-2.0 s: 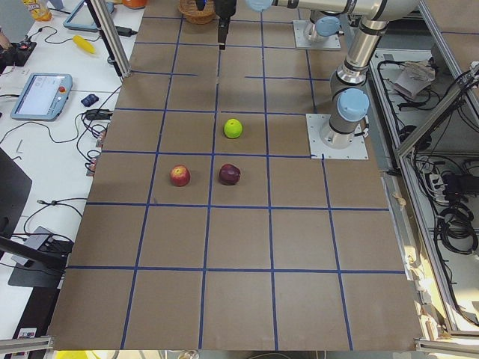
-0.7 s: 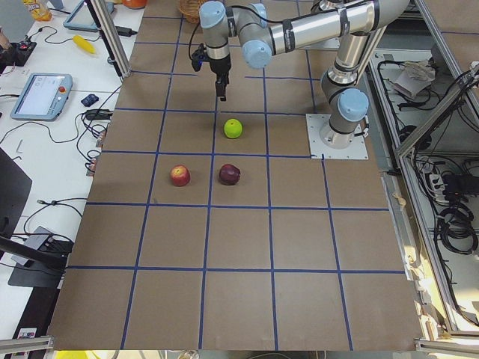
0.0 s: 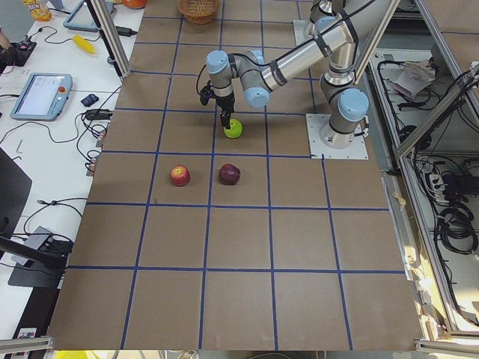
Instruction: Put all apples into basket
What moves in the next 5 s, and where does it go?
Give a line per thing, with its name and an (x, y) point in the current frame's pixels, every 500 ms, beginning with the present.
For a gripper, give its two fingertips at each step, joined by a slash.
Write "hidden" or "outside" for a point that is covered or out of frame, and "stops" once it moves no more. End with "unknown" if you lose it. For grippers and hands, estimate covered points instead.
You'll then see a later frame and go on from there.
green apple: (233, 129) (233, 129) (230, 114) (225, 88) (222, 70) stops
robot's left gripper: (229, 129)/(232, 114) (232, 135)/(235, 120) (231, 131)/(232, 118) (227, 97)/(223, 85) (226, 74)/(220, 64) (228, 75)/(220, 63) (222, 74)/(216, 61) (220, 97)/(220, 83) (222, 135)/(225, 119) (215, 161)/(225, 146) (220, 176)/(231, 161)
robot's right gripper: outside outside outside outside outside (218, 2)/outside (216, 10)/(221, 1) (214, 30)/(219, 21) (215, 59)/(221, 49) (217, 71)/(223, 60) (218, 76)/(224, 66)

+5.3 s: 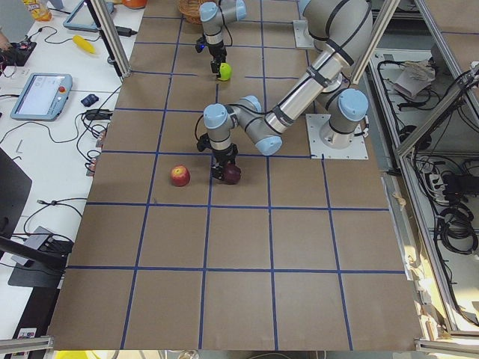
green apple: (223, 71) (217, 44) (211, 18) hidden hidden hidden hidden hidden hidden hidden hidden
dark red apple: (230, 174) (225, 158) (220, 142) (220, 117) (221, 92) (221, 70) stops
robot's left gripper: (222, 180)/(233, 165) (224, 179)/(231, 167) (215, 153)/(220, 140) (215, 110)/(215, 98) (221, 80)/(217, 69) (222, 79)/(217, 67) (215, 77)/(210, 64) (198, 98)/(198, 83) (180, 136)/(185, 119) (171, 167)/(180, 150) (171, 178)/(181, 162)
robot's right gripper: (220, 78)/(225, 67) (218, 67)/(223, 58) (207, 24)/(213, 16) outside outside outside outside outside (199, 16)/(200, 6) (208, 48)/(207, 37) (217, 66)/(214, 55)

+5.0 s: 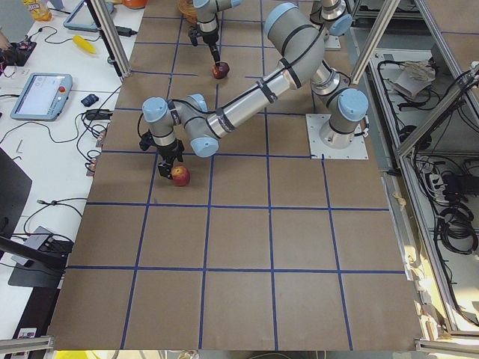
red-yellow apple: (180, 176) (180, 174) (184, 163) (189, 142) (198, 106) (206, 72) (217, 69) (220, 71) stops
robot's left gripper: (171, 178)/(181, 162) (174, 182)/(184, 167) (178, 180)/(185, 167) (188, 145)/(192, 131) (198, 102)/(198, 90) (208, 78)/(206, 68) (220, 75)/(216, 65) (220, 76)/(216, 65) (219, 64)/(216, 51) (229, 46)/(230, 32) (234, 51)/(235, 37)
robot's right gripper: (218, 66)/(214, 56) (224, 75)/(220, 64) (221, 77)/(217, 67) (209, 59)/(208, 51) (198, 10)/(200, 3) outside (196, 2)/outside (196, 3)/outside outside (195, 7)/outside (203, 38)/(206, 27)

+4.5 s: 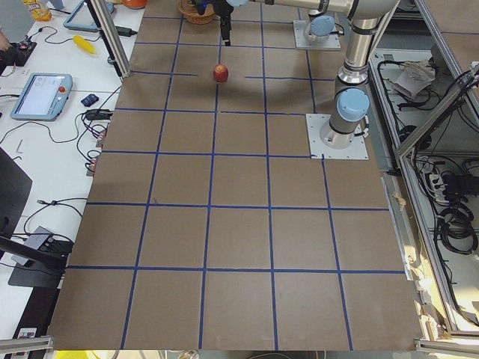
red-yellow apple: (221, 73) (221, 73) (221, 73) (219, 71) (216, 67) (212, 63) (206, 38) (201, 11) (199, 9) stops
robot's left gripper: (228, 46)/(229, 32) (234, 50)/(235, 36) (230, 57)/(232, 43) stops
robot's right gripper: (195, 5)/outside (202, 35)/(205, 25) (212, 59)/(217, 49) (216, 75)/(220, 64) (221, 80)/(225, 69) (214, 78)/(219, 69) (201, 46)/(207, 38) (198, 9)/(201, 1) (199, 4)/outside (198, 12)/(199, 5) (199, 14)/(200, 6)

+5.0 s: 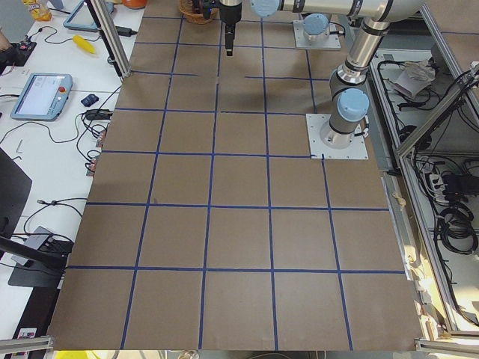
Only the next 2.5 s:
robot's right gripper: (199, 14)/(200, 6) (199, 5)/outside outside outside outside outside

